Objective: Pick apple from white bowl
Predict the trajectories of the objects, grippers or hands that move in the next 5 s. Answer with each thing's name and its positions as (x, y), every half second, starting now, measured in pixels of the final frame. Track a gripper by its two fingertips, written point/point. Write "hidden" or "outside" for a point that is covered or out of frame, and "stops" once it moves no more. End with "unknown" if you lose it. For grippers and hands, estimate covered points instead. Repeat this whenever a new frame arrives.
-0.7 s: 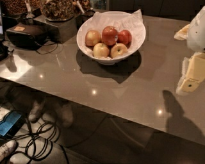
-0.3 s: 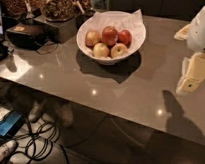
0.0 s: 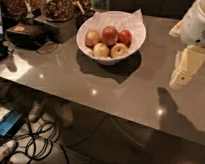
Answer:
robot gripper: (174, 87)/(170, 33) (163, 74)/(158, 26) (156, 67)/(152, 21) (147, 59)/(145, 15) (130, 45)/(133, 6) (124, 42)/(128, 5) (118, 38)/(123, 5) (114, 36)/(119, 5) (113, 36)/(118, 7) (111, 37)/(118, 9) (111, 39)/(116, 12)

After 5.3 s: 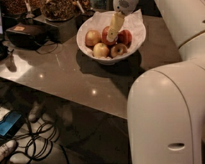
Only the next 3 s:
robot gripper: (110, 40)/(116, 14) (109, 42)/(115, 17) (108, 45)/(114, 21) (108, 47)/(113, 25) (108, 46)/(112, 30) (107, 45)/(111, 33) (107, 45)/(111, 33)

